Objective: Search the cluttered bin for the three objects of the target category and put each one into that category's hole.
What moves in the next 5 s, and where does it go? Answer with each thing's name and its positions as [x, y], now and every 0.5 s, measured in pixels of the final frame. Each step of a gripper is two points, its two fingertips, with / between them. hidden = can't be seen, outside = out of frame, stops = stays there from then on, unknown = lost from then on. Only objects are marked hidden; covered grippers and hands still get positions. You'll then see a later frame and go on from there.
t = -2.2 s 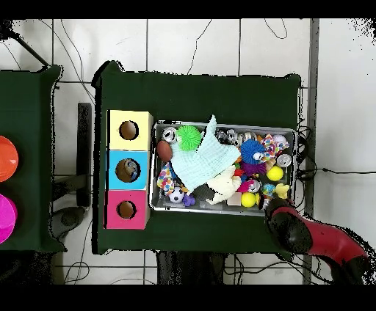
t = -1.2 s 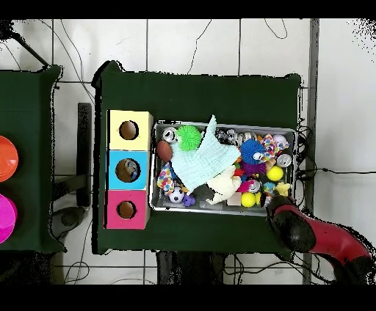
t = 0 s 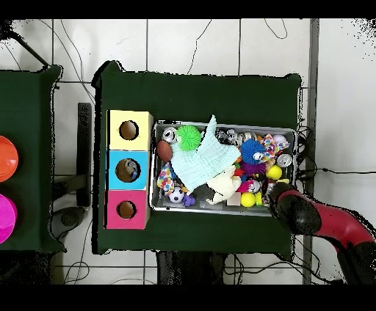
yellow ball: [248, 200] [248, 200] [247, 200] [247, 200] [247, 200] [246, 200] [244, 200] [241, 198] [239, 199] stops
yellow-green sponge: [258, 200] [258, 200] [257, 200] [257, 200] [257, 200] [257, 200] [257, 200] [254, 199] hidden hidden [250, 202]
wooden block: [234, 199] [234, 199] [233, 199] [233, 199] [233, 199] [231, 199] [230, 199] [227, 198] [224, 198] stops
gripper: [272, 179]/[272, 179] [265, 179]/[274, 181] [262, 186]/[273, 188] [257, 207]/[267, 208] [256, 206]/[266, 207] [254, 206]/[264, 207] [252, 206]/[262, 207] [247, 205]/[257, 206] [238, 202]/[249, 202] [237, 202]/[248, 202] [244, 197]/[254, 199]

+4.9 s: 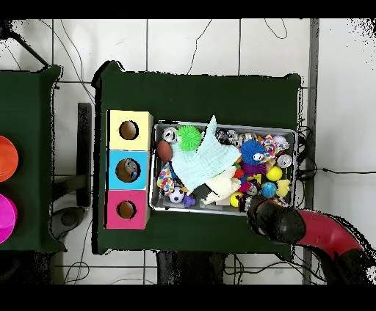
gripper: [243, 198]/[253, 199] [251, 191]/[261, 193] [260, 180]/[271, 183] [264, 176]/[275, 179] [264, 175]/[275, 178] [266, 172]/[277, 175] [269, 162]/[280, 165] [269, 159]/[279, 162] [253, 147]/[264, 149] [244, 134]/[250, 135] [249, 131]/[249, 131]

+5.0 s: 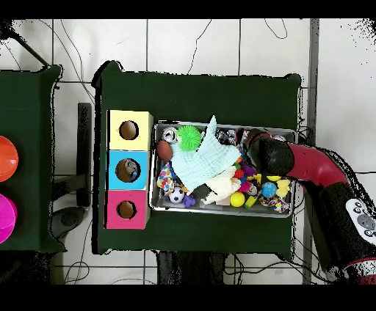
gripper: [249, 131]/[249, 131] [252, 135]/[264, 137] [259, 149]/[270, 152] [263, 158]/[274, 161] [262, 160]/[273, 163] [260, 163]/[271, 166] [260, 165]/[271, 168] [257, 164]/[268, 166] [249, 161]/[260, 163] [247, 159]/[258, 162] [245, 159]/[256, 161]

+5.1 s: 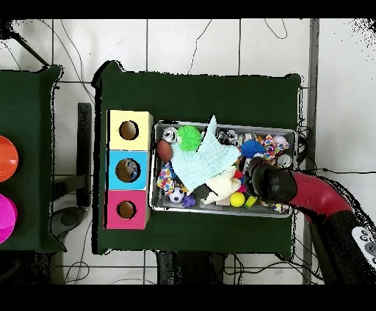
blue spiky ball: [253, 151] [253, 149] [254, 147] [253, 145] [253, 144] [253, 144] [253, 145] [250, 149] [249, 157] [247, 167] [253, 187]
gripper: [245, 159]/[256, 161] [249, 154]/[260, 156] [252, 150]/[263, 152] [255, 148]/[261, 149] [257, 146]/[257, 146] [258, 145]/[258, 145] [259, 147]/[259, 147] [257, 151]/[257, 151] [255, 159]/[255, 159] [255, 170]/[255, 170] [261, 188]/[261, 188]

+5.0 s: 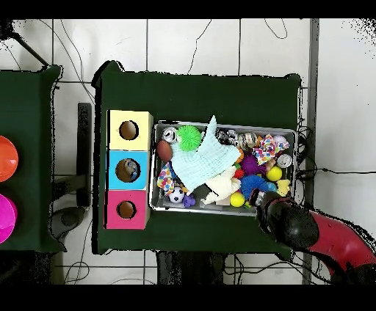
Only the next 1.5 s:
blue spiky ball: [253, 187] [251, 201] stops
gripper: [262, 189]/[262, 189] [256, 196]/[267, 199] [247, 190]/[258, 193] [231, 202]/[241, 203]

